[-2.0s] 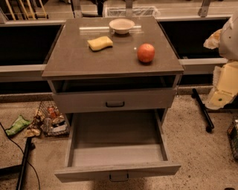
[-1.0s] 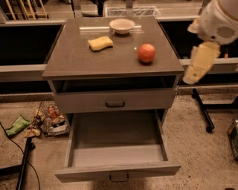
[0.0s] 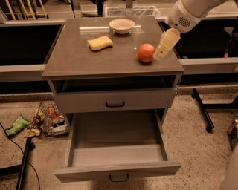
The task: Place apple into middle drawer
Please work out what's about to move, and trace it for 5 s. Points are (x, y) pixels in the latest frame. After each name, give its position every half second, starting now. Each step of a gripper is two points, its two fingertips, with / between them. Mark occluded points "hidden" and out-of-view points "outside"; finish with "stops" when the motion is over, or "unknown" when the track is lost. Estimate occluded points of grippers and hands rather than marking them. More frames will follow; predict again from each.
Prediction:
red apple: (146, 53) (146, 53) (146, 53) (146, 53) (146, 53) (145, 53) (145, 54) (143, 51) (139, 50) (136, 48) (129, 55)
robot gripper: (157, 57)/(166, 21) (152, 59)/(162, 26) (146, 61)/(157, 30) (142, 63)/(155, 34) (141, 64)/(154, 37) (141, 63)/(149, 43) (141, 63)/(144, 48) (139, 61)/(142, 46) (136, 60)/(139, 44) (133, 59)/(136, 42) (127, 67)/(129, 48)

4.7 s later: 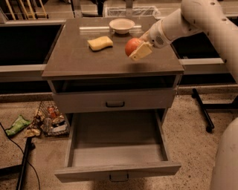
red apple: (135, 48) (127, 59) (119, 70) (113, 82) (108, 95) (102, 106) (96, 115) (92, 121) (91, 128) (90, 135) (89, 140)
robot gripper: (132, 59)/(135, 41) (125, 71)/(127, 52) (117, 83)/(119, 62) (111, 95)/(113, 75) (105, 107)/(108, 87) (99, 118)/(102, 99) (93, 126)/(96, 109) (88, 132)/(92, 115) (87, 138)/(91, 122) (86, 144)/(90, 129) (86, 148)/(90, 134)

